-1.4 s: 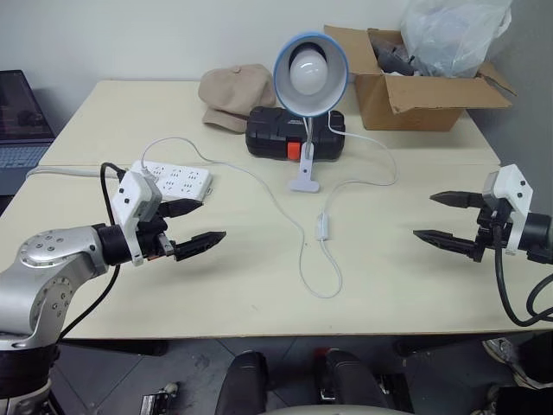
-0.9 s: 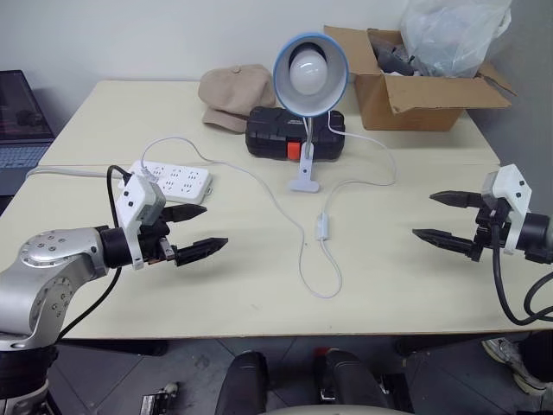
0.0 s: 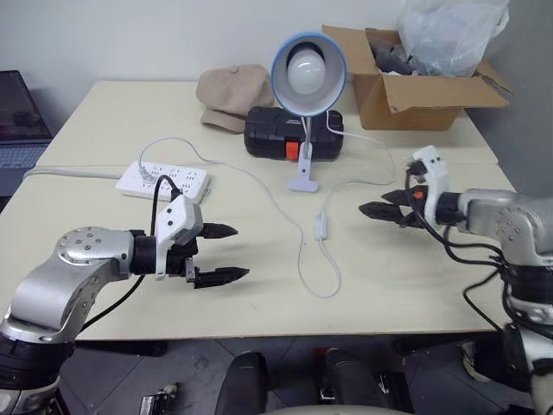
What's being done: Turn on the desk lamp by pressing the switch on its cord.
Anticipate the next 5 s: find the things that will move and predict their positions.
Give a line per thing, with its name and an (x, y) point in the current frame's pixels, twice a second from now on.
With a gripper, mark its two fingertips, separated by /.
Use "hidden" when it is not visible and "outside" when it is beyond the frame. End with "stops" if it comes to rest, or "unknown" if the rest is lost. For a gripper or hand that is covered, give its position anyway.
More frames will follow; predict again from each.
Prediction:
white lamp cord switch: (321, 227) (321, 227) (321, 227) (317, 227) (318, 225) (322, 212) (326, 200) (330, 182) (323, 182) (317, 181) (311, 183)
left gripper: (239, 232)/(250, 271) (247, 239)/(257, 279) (252, 242)/(262, 282) (252, 242)/(261, 282) (251, 238)/(261, 278) (248, 217)/(259, 255) (245, 195)/(258, 232) (264, 185)/(275, 215) (287, 186)/(296, 206) (307, 186)/(314, 199) (305, 187)/(315, 200)
right gripper: (381, 196)/(359, 207) (339, 203)/(327, 207) (314, 206)/(308, 210) (311, 209)/(305, 213) (310, 211)/(304, 213) (317, 201)/(312, 202) (325, 191)/(320, 191) (330, 175)/(326, 174) (324, 174)/(320, 173) (320, 172)/(315, 171) (314, 174)/(309, 173)

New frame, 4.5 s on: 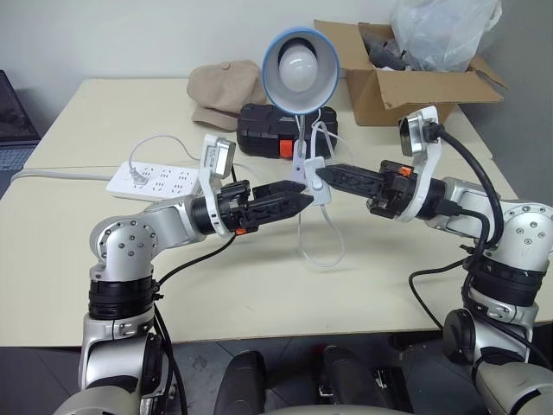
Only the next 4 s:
white lamp cord switch: (317, 181) (311, 183) (309, 186) (311, 185) (311, 183) (316, 189) (316, 200) (315, 208) (314, 211)
left gripper: (307, 186)/(314, 199) (305, 187)/(315, 200) (306, 189)/(316, 196) (310, 190)/(318, 193) (308, 187)/(315, 189) (282, 209)/(292, 230) (270, 219)/(280, 251) (264, 224)/(274, 262) (259, 226)/(270, 265)
right gripper: (320, 172)/(315, 171) (314, 174)/(309, 173) (311, 177)/(306, 177) (312, 176)/(307, 175) (313, 174)/(308, 173) (318, 181)/(314, 180) (319, 191)/(314, 189) (321, 195)/(316, 194) (342, 193)/(318, 199)

